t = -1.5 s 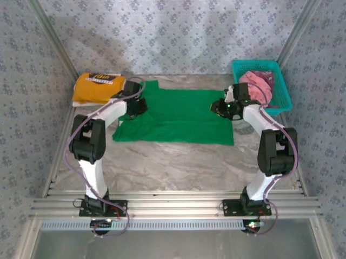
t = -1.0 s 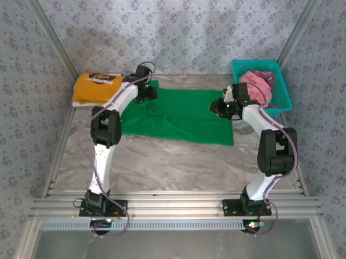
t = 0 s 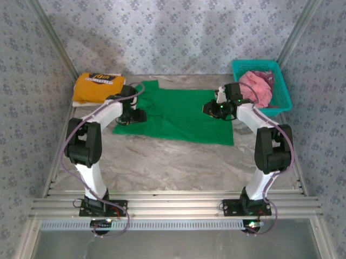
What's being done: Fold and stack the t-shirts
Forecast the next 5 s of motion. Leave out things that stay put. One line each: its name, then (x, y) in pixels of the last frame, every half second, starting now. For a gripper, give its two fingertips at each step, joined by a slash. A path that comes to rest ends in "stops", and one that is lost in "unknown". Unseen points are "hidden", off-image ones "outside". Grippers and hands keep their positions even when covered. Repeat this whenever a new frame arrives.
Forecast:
green t-shirt: (174, 113) (174, 114) (174, 114) (168, 116) (164, 118) stops
robot's left gripper: (130, 122)/(142, 120) (132, 128)/(141, 125) (134, 127)/(137, 127) (122, 127)/(127, 125) (107, 129)/(119, 124) (129, 118)/(135, 115) (136, 115)/(143, 112) (143, 114)/(143, 114) (146, 104)/(146, 104) (151, 96)/(158, 94) (134, 103)/(144, 100)
robot's right gripper: (203, 111)/(205, 113) (182, 106)/(185, 106) (184, 109)/(187, 109) (186, 114)/(189, 114) (198, 118)/(201, 119) (201, 120)/(202, 120) stops

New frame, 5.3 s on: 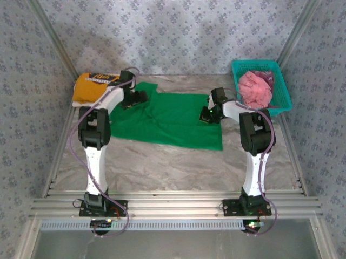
robot's left gripper: (131, 106)/(144, 101) (138, 104)/(141, 103) (140, 96)/(140, 96) (146, 111)/(146, 111) (154, 98)/(155, 98) (143, 106)/(144, 106) (141, 100)/(143, 99) (134, 93)/(140, 91) (101, 129)/(114, 123) (111, 116)/(116, 114) (112, 122)/(120, 120)

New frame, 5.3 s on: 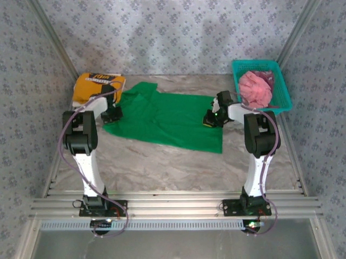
green t-shirt: (164, 118) (165, 118) (165, 119) (166, 121) (167, 121) (167, 123) (170, 128) (172, 132) stops
robot's left gripper: (116, 120)/(116, 120) (114, 120)/(114, 120) (110, 127)/(110, 127) (103, 129)/(112, 125) (140, 132)/(145, 131) (150, 135)/(153, 134) (152, 145)/(155, 145) (140, 143)/(148, 141) (133, 78)/(144, 77) (137, 99)/(149, 97) (140, 95)/(153, 93)
robot's right gripper: (204, 123)/(205, 124) (206, 122)/(206, 122) (206, 121)/(206, 121) (208, 121)/(208, 121) (194, 123)/(195, 123) (197, 112)/(197, 112) (200, 114)/(200, 114) (209, 125)/(210, 125) (208, 103)/(210, 104) (208, 100)/(210, 101) (208, 105)/(209, 106)

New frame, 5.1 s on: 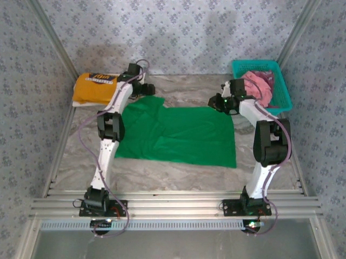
green t-shirt: (173, 134) (173, 134) (173, 133) (173, 132) (173, 131) (171, 130) (171, 130) (171, 130) stops
robot's left gripper: (141, 95)/(153, 93) (150, 96)/(150, 95) (153, 95)/(153, 95) (150, 84)/(150, 84) (143, 87)/(143, 87) (132, 87)/(133, 87) (135, 86)/(135, 86) (136, 84)/(136, 84) (133, 81)/(133, 81) stops
robot's right gripper: (208, 104)/(210, 105) (213, 106)/(214, 107) (211, 105)/(212, 106) (214, 108)/(217, 109) (221, 106)/(226, 108) (219, 103)/(227, 105) (212, 98)/(219, 101) (213, 100)/(213, 100) (216, 96)/(216, 96) (217, 97)/(224, 100) (216, 99)/(218, 100)

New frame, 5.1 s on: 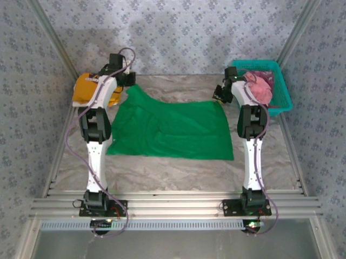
green t-shirt: (169, 127) (169, 127) (165, 120) (165, 121) (165, 121) (165, 121) (165, 120) (165, 120) (166, 120) (166, 120) (166, 123)
robot's left gripper: (133, 82)/(133, 82) (133, 82)/(133, 82) (130, 69)/(130, 69) (129, 80)/(130, 80) (130, 80)/(130, 80) (130, 79)/(130, 79) (130, 79)/(130, 79) (130, 79)/(130, 79) (128, 78)/(128, 78) (124, 86)/(124, 86) (121, 90)/(121, 90)
robot's right gripper: (215, 99)/(218, 101) (216, 100)/(217, 100) (220, 89)/(221, 90) (213, 90)/(220, 94) (213, 95)/(219, 98) (213, 98)/(215, 99) (213, 101)/(214, 101) (217, 95)/(218, 95) (219, 92)/(220, 92) (220, 95)/(221, 95) (221, 97)/(221, 98)

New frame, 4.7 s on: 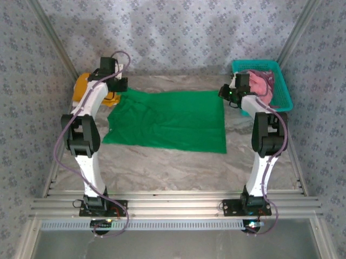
green t-shirt: (166, 120) (166, 125) (166, 127) stops
robot's left gripper: (123, 86)/(123, 86) (120, 95)/(120, 95) (115, 104)/(116, 104) (112, 122)/(118, 121) (119, 108)/(132, 108) (129, 116)/(140, 116) (137, 120)/(137, 120) (135, 118)/(137, 119) (130, 119)/(139, 120) (135, 121)/(135, 121) (135, 120)/(135, 120)
robot's right gripper: (221, 92)/(221, 92) (220, 103)/(220, 103) (222, 107)/(223, 107) (221, 122)/(224, 123) (214, 106)/(217, 107) (209, 108)/(211, 109) (210, 109)/(212, 110) stops

